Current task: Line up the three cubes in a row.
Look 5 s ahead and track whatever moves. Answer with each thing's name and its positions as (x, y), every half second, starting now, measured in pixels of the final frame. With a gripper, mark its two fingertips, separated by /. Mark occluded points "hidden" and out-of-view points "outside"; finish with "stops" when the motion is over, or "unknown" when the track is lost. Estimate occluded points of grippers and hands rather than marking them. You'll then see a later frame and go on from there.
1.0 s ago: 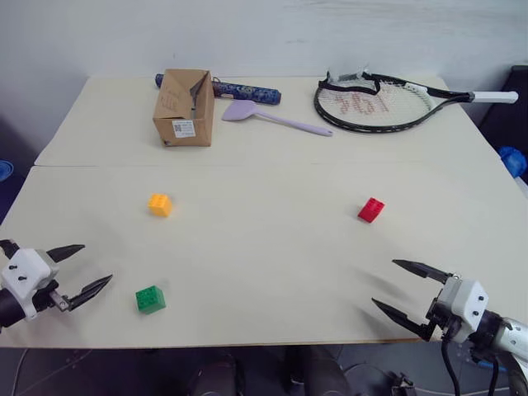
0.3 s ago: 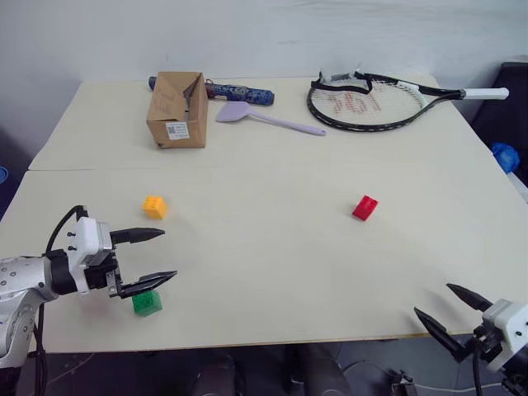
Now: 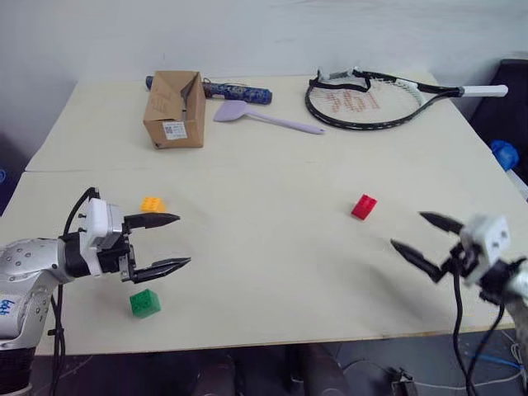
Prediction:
red toy block: (364, 207) (370, 209) (355, 206) (309, 247) (308, 247) (308, 247) (306, 247) (313, 247) stops
green toy block: (144, 304) (148, 301) (144, 304) (144, 304) (145, 304) (146, 303) (144, 305) (173, 280) (257, 245) stops
left gripper: (181, 218)/(191, 259) (192, 214)/(203, 255) (189, 217)/(201, 257) (189, 219)/(201, 260) (114, 259)/(134, 291) (40, 298)/(67, 322) (132, 287)/(144, 321) (174, 268)/(183, 292) (259, 237)/(262, 257) (261, 238)/(261, 260) (169, 225)/(177, 257)
right gripper: (418, 213)/(390, 240) (378, 195)/(359, 217) (360, 199)/(352, 215) (310, 236)/(311, 256) (335, 237)/(334, 269) (359, 238)/(356, 283) (341, 249)/(342, 298) (341, 252)/(340, 300) (356, 230)/(346, 275) (365, 226)/(349, 268) (360, 206)/(343, 248)

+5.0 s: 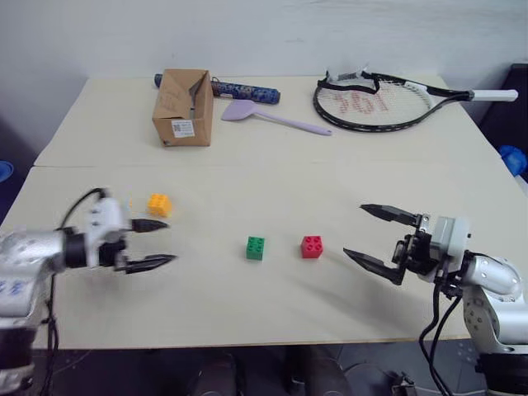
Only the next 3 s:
yellow toy block: (159, 205) (160, 205) (159, 205) (163, 205) (162, 252) (190, 251) (197, 250)
left gripper: (169, 225)/(177, 257) (47, 225)/(87, 232) (136, 182)/(170, 186) (154, 200)/(178, 202) (174, 243)/(173, 263) (202, 243)/(200, 262) (210, 243)/(207, 265)
right gripper: (360, 206)/(343, 248) (351, 205)/(335, 247) (342, 199)/(326, 240) (345, 209)/(328, 250) (348, 215)/(335, 257) (358, 223)/(346, 264) (361, 222)/(349, 263)

